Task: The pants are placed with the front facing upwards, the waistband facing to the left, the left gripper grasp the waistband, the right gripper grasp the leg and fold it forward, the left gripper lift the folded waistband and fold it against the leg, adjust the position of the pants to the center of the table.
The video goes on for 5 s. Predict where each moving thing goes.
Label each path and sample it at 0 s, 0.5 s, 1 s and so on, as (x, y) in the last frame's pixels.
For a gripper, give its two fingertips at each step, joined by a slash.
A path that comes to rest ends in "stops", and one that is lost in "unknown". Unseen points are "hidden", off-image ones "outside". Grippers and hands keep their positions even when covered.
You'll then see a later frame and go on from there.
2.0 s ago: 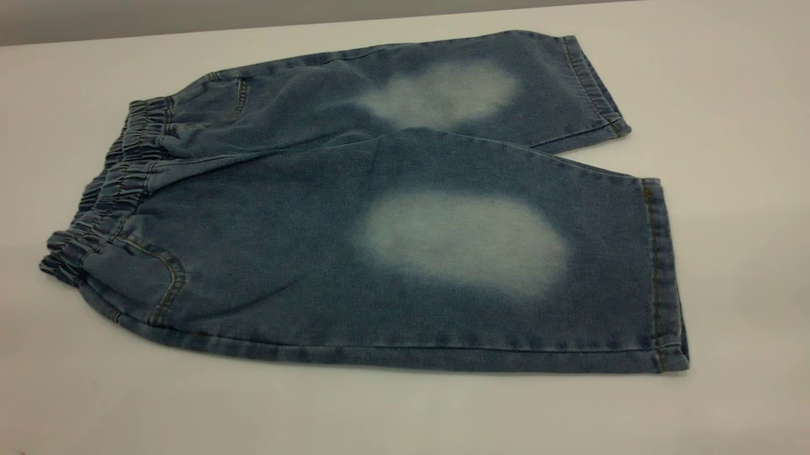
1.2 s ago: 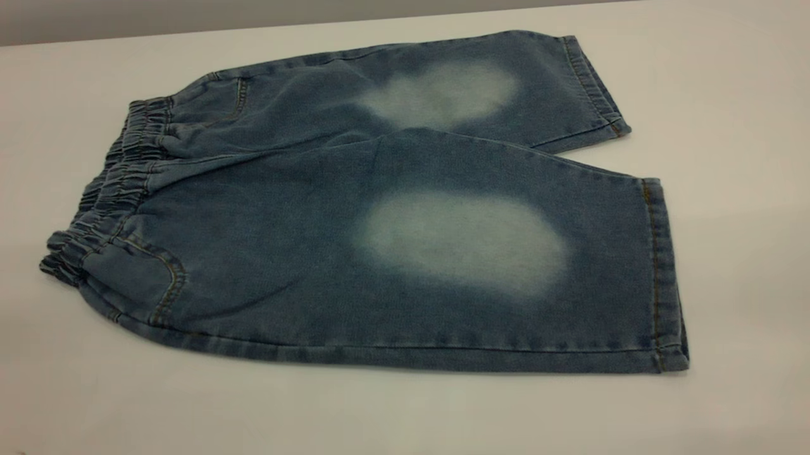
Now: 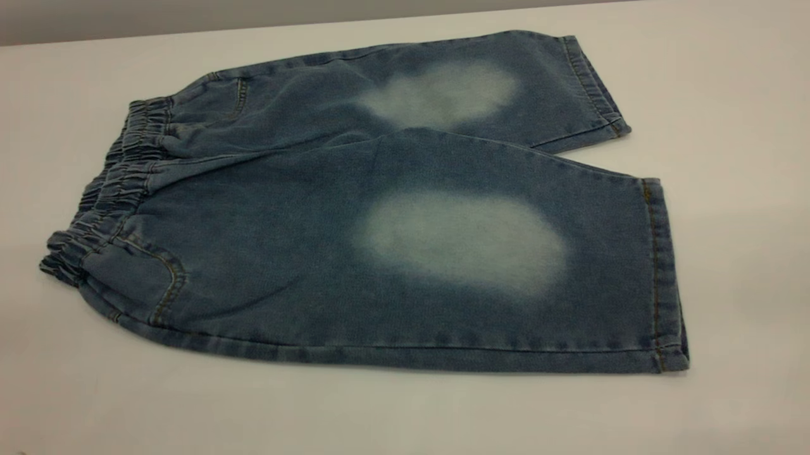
left gripper: outside outside outside outside outside outside (17, 217)/(5, 262) (69, 237)/(34, 283) (84, 237)/(56, 284) (90, 227)/(71, 260) (95, 216)/(86, 235)
right gripper: outside outside outside outside outside outside (801, 17)/(809, 55) (794, 30)/(809, 68) (781, 55)/(809, 95) (756, 132)/(802, 174) (731, 209)/(795, 253)

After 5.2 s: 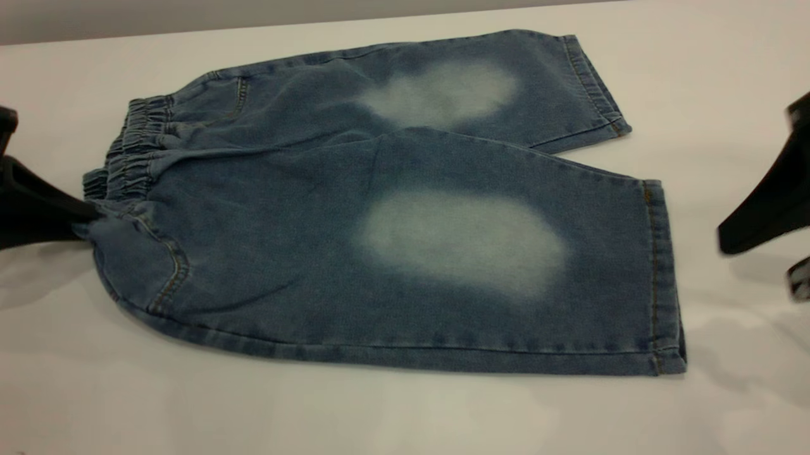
blue denim pants: (382, 209) (385, 209) (385, 209) (384, 208) (382, 208) (370, 215) (347, 230) (329, 233) (346, 161) (326, 128) (320, 112)
left gripper: (97, 212)/(92, 225) (91, 189)/(87, 203) (91, 187)/(87, 202) (93, 184)/(88, 199) (90, 175)/(85, 190) (69, 166)/(65, 182) (34, 196)/(30, 211) (10, 244)/(8, 255) (27, 160)/(22, 172) (13, 96)/(11, 109) (28, 102)/(25, 115)
right gripper: (721, 240)/(792, 284) (666, 304)/(729, 352) (638, 328)/(694, 375) (618, 307)/(664, 352) (612, 296)/(643, 326) (619, 291)/(630, 306) (646, 236)/(657, 252) (679, 144)/(688, 157) (683, 0)/(692, 4) outside outside

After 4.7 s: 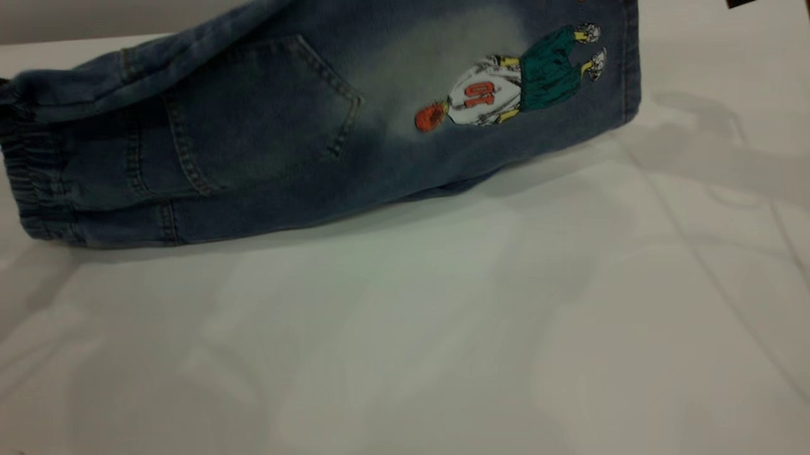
blue denim pants: (316, 114) (322, 111) (298, 106) (285, 104) (313, 113) (325, 125) stops
left gripper: (10, 85)/(8, 97) (40, 114)/(36, 127) (18, 86)/(15, 98) (12, 63)/(9, 100) (19, 30)/(19, 106) (23, 18)/(21, 107) outside outside outside (77, 157)/(48, 212) (92, 165)/(66, 194)
right gripper: outside outside outside outside (538, 0)/(548, 0) (507, 0)/(539, 7) outside outside outside outside (354, 0)/(413, 3)

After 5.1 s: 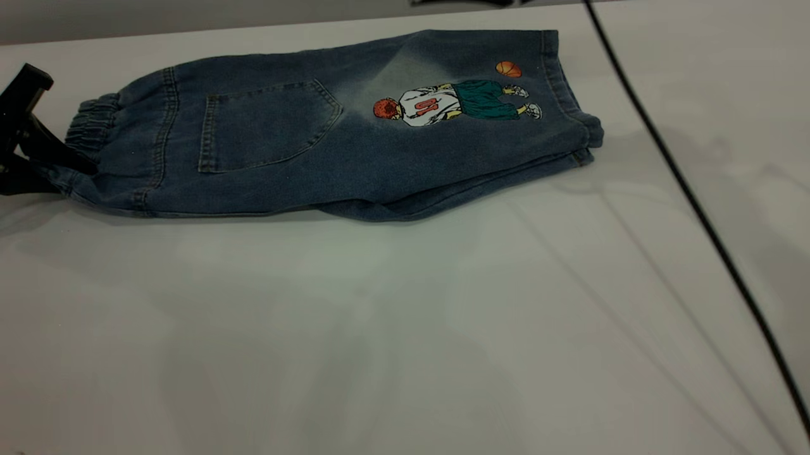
blue denim pants: (327, 128) (317, 125) (304, 118) (306, 120) (302, 126) (316, 134) (335, 143) (340, 144) (356, 147) (368, 153) (373, 158)
left gripper: (96, 168)/(71, 188) (70, 100)/(54, 115) outside outside outside outside outside outside outside outside outside
right gripper: (354, 0)/(413, 3) (269, 62)/(336, 102) (172, 137)/(248, 168) (128, 160)/(209, 187) (224, 121)/(286, 161) (276, 176)/(335, 198) (268, 196)/(325, 212) (311, 76)/(364, 98) outside outside outside

